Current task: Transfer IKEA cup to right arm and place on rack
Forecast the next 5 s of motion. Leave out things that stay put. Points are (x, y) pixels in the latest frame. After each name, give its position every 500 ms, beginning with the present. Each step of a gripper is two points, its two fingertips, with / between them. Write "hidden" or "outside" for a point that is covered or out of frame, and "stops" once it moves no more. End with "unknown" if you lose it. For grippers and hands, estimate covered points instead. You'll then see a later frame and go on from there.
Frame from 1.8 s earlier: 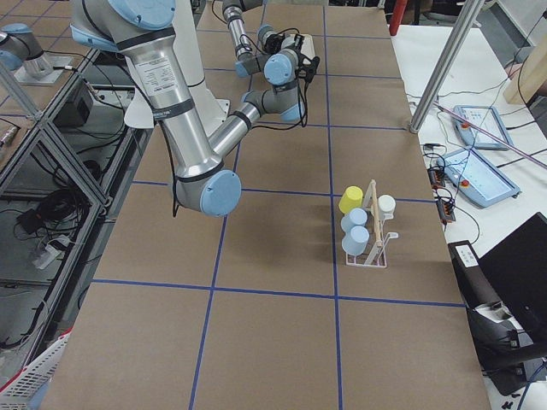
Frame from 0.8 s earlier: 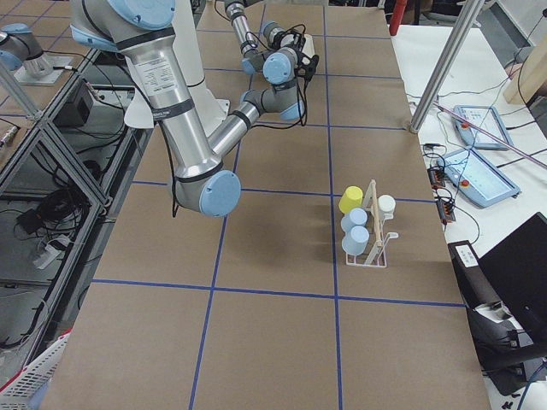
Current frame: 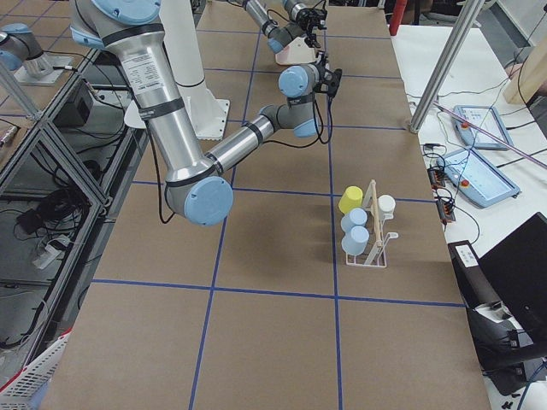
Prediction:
grey cup: (317, 68) (352, 96) (375, 130) (396, 163) (402, 184) (398, 198) (395, 211) (393, 218) (390, 221) (385, 224) (385, 224)
robot's left gripper: (319, 46)/(324, 29) (335, 38)/(338, 28) (341, 33)/(345, 29) (343, 25)/(345, 27) (340, 23)/(342, 25) (340, 22)/(342, 24) (340, 22)/(342, 24) (340, 22)/(342, 24) (340, 21)/(341, 23) (339, 21)/(341, 24) (323, 20)/(325, 25)
robot's right gripper: (326, 62)/(322, 79) (359, 97)/(356, 115) (381, 119)/(380, 138) (403, 147)/(405, 165) (414, 179)/(416, 196) (409, 195)/(411, 212) (406, 200)/(408, 217) (404, 203)/(405, 220) (402, 203)/(403, 222) (401, 199)/(402, 221) (404, 190)/(405, 213)

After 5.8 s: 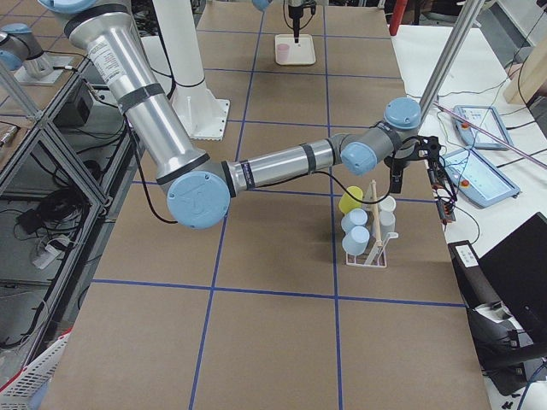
pink cup: (283, 51) (283, 51) (283, 51) (286, 48) (290, 44) (294, 41) (302, 44) (311, 50) (319, 52) (319, 46) (306, 41)
robot's left gripper: (296, 35)/(295, 43) (287, 38)/(286, 46) (282, 43)/(281, 50) (276, 50)/(276, 51) (280, 41)/(280, 41) (292, 36)/(292, 36) (300, 42)/(300, 42) (307, 49)/(307, 49) (316, 58)/(316, 57) (315, 51)/(316, 51) (296, 48)/(296, 47)
robot's right gripper: (394, 165)/(394, 189) (383, 156)/(382, 180) (380, 156)/(378, 180) (379, 156)/(377, 180) (378, 155)/(377, 179) (369, 139)/(366, 162) (340, 106)/(337, 128) (324, 81)/(319, 104) (314, 63)/(308, 87) (311, 50)/(302, 73) (309, 44)/(299, 66)

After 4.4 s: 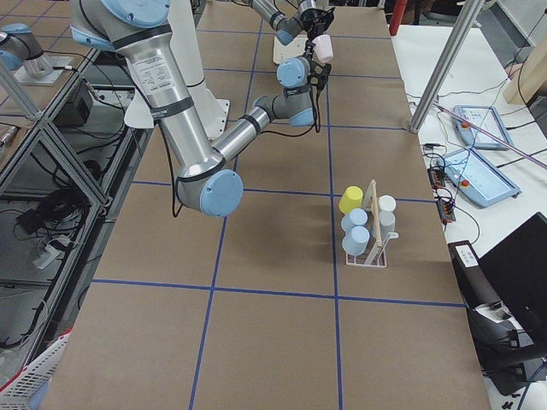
pink cup: (323, 48) (310, 43) (296, 37) (293, 38) (291, 40) (290, 41) (289, 42) (289, 43) (289, 43) (301, 56) (322, 79)
robot's left gripper: (318, 53)/(318, 52) (302, 49)/(302, 48) (291, 47)/(291, 46) (291, 49)/(291, 48) (290, 53)/(290, 52) (288, 54)/(289, 53) (287, 55)/(287, 54) (287, 55)/(287, 55) (287, 56)/(287, 55) (284, 60)/(291, 47) (289, 60)/(297, 39)
robot's right gripper: (311, 53)/(303, 76) (310, 46)/(300, 68) (308, 41)/(297, 62) (302, 40)/(291, 61) (300, 40)/(289, 61) (298, 41)/(289, 62) (299, 43)/(289, 64) (298, 43)/(288, 64) (297, 45)/(289, 61) (298, 45)/(291, 60) (315, 52)/(308, 68)

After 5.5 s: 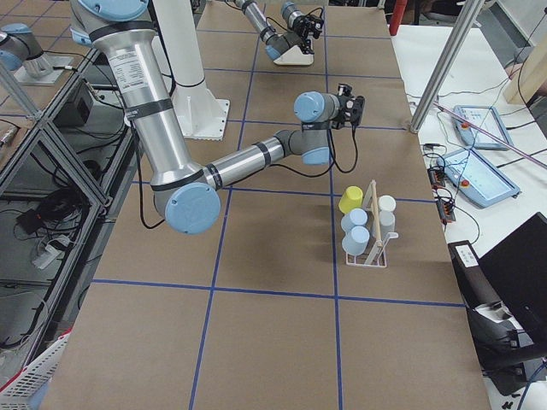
pink cup: (342, 101) (377, 146) (412, 190) (408, 210) (404, 231) (400, 238) (395, 241) (390, 245) stops
robot's left gripper: (312, 52)/(320, 32) (329, 53)/(335, 36) (335, 58)/(337, 49) (338, 53)/(340, 48) (338, 53)/(340, 48) (338, 53)/(340, 48) (338, 53)/(340, 48) (338, 53)/(340, 48) (341, 44)/(342, 42) (345, 17)/(343, 22) outside/(334, 3)
robot's right gripper: (352, 98)/(348, 116) (399, 143)/(398, 162) (414, 180)/(416, 198) (411, 212)/(414, 230) (406, 222)/(410, 240) (403, 225)/(406, 244) (396, 227)/(399, 245) (392, 224)/(396, 247) (394, 215)/(399, 241) (391, 216)/(396, 242) (374, 230)/(379, 257)

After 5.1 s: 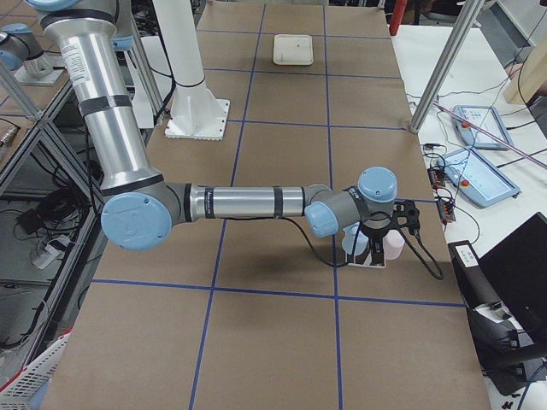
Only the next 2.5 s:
robot's left gripper: outside/(332, 3) (325, 0)/(323, 7) outside/(311, 4) outside/(305, 3) stops
robot's right gripper: (370, 230)/(375, 258) (333, 233)/(336, 260) (313, 235)/(316, 262) (310, 234)/(313, 261) stops

